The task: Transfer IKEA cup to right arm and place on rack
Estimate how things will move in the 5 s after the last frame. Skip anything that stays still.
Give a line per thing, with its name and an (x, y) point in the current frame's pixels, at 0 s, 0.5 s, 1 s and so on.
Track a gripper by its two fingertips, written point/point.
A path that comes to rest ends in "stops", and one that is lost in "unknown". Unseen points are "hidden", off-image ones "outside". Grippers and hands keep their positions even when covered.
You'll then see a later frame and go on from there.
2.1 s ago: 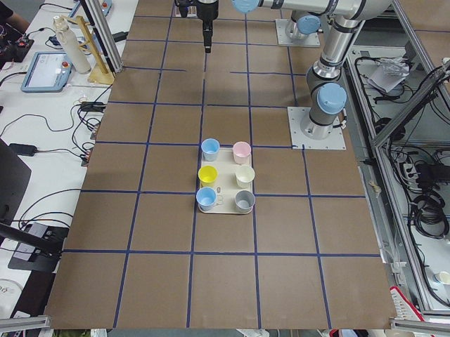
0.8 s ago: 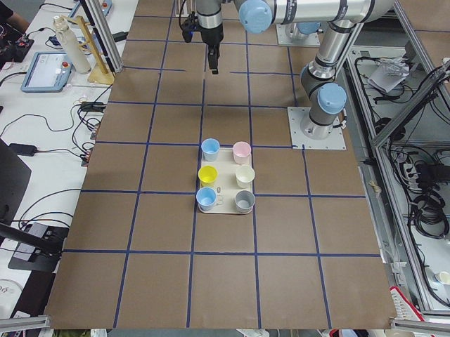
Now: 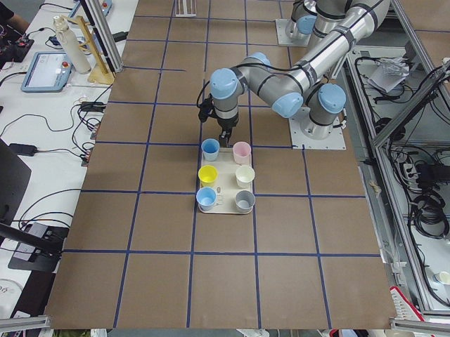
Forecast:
pink plastic cup: (241, 152) (241, 152) (241, 152) (241, 152) (241, 152) (241, 152) (241, 146) (239, 129) (233, 96) hidden hidden
robot's left gripper: (228, 149)/(235, 131) (231, 159)/(238, 141) (231, 162)/(238, 145) (232, 164)/(238, 148) (235, 163)/(238, 155) (238, 159)/(238, 159) (239, 156)/(239, 156) (235, 135)/(236, 134) (226, 84)/(226, 83) (223, 37)/(223, 37) (224, 5)/(224, 4)

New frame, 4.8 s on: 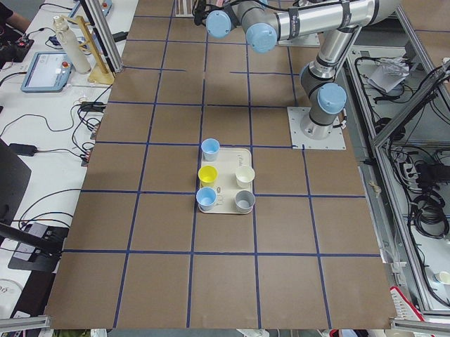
robot's left gripper: (223, 17)/(223, 17) outside outside outside outside outside outside outside outside (230, 12)/outside (218, 48)/(219, 27)

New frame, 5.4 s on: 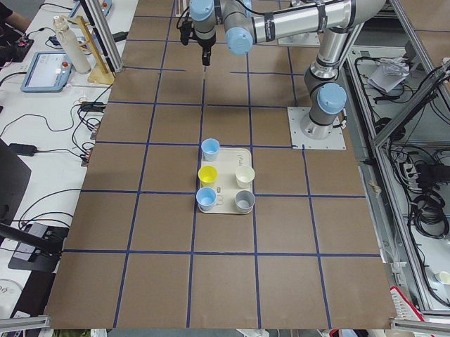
robot's left gripper: (208, 64)/(210, 46) (206, 48)/(212, 36) (213, 50)/(218, 38) (213, 50)/(218, 37) (213, 48)/(217, 34) (216, 53)/(217, 39) stops

